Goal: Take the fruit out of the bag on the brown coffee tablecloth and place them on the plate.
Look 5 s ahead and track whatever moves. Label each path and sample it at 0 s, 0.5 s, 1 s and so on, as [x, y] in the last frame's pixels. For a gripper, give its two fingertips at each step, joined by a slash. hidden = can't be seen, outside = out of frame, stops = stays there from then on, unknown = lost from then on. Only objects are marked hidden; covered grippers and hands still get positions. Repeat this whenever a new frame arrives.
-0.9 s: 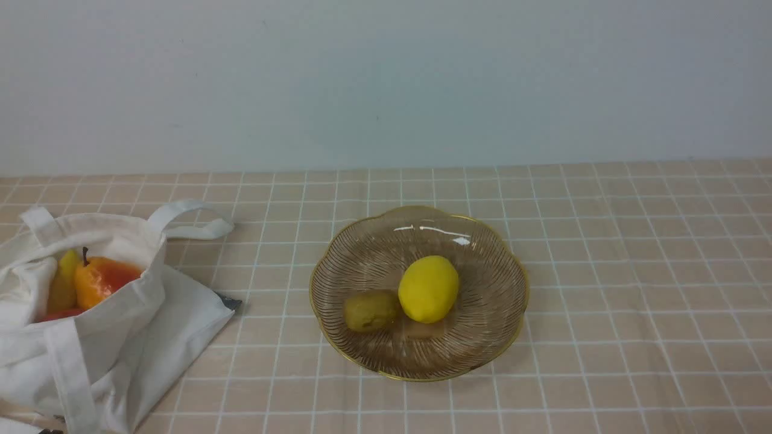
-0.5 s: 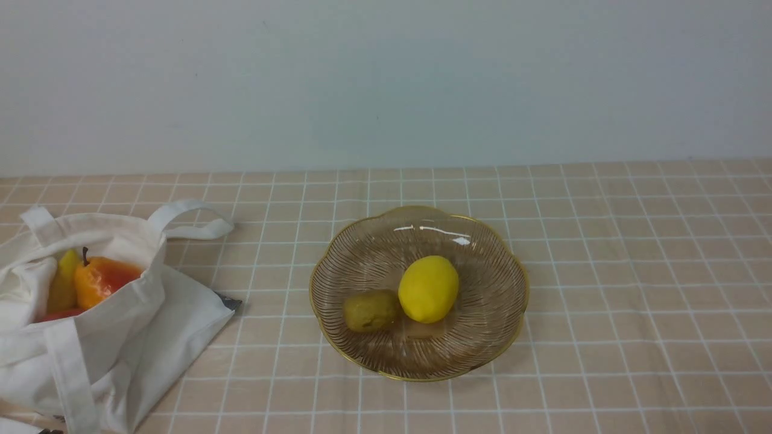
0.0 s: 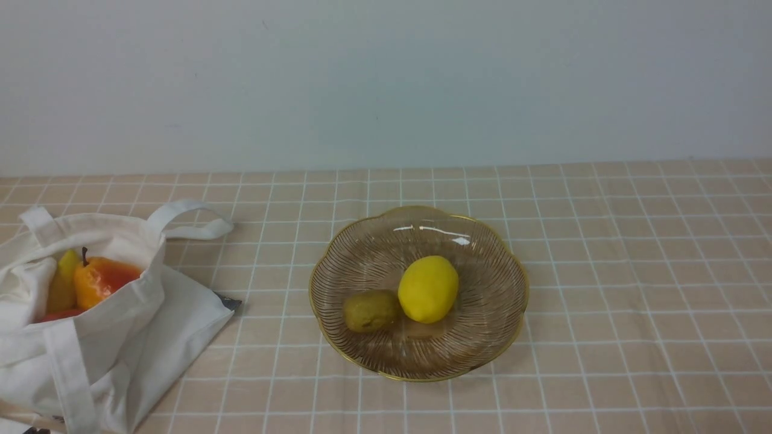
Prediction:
orange-red pear: [106, 287] [106, 287] [106, 287] [106, 287] [106, 287] [106, 287] [103, 289] [94, 280] [106, 175] [376, 227] [378, 247]
robot's left gripper: outside [20, 374]/[20, 374] outside [94, 241]/[94, 241] [54, 243]/[55, 243] [63, 258]/[108, 254] [72, 264]/[128, 259] [75, 266]/[114, 263] [21, 91]/[71, 88] [346, 181]/[384, 187] [356, 213]/[392, 217]

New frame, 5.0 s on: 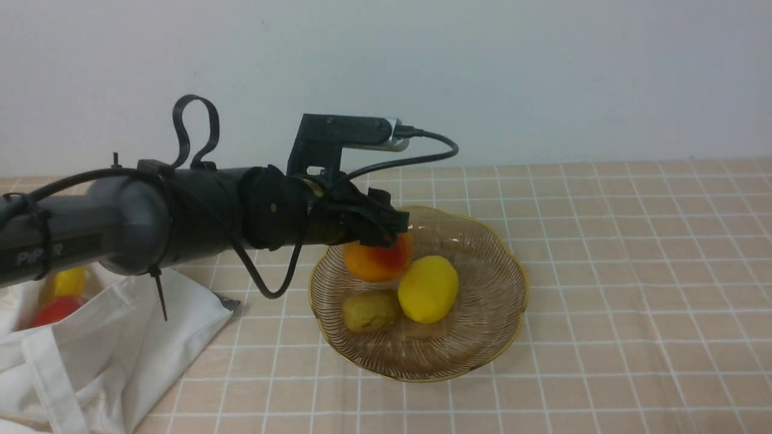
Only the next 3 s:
brown kiwi: [372, 311] [376, 338] stops
robot's left gripper: [356, 213]/[392, 217] [321, 161]/[369, 173] [83, 85]/[83, 85] [30, 314]/[30, 314] [27, 346]/[27, 346] outside outside

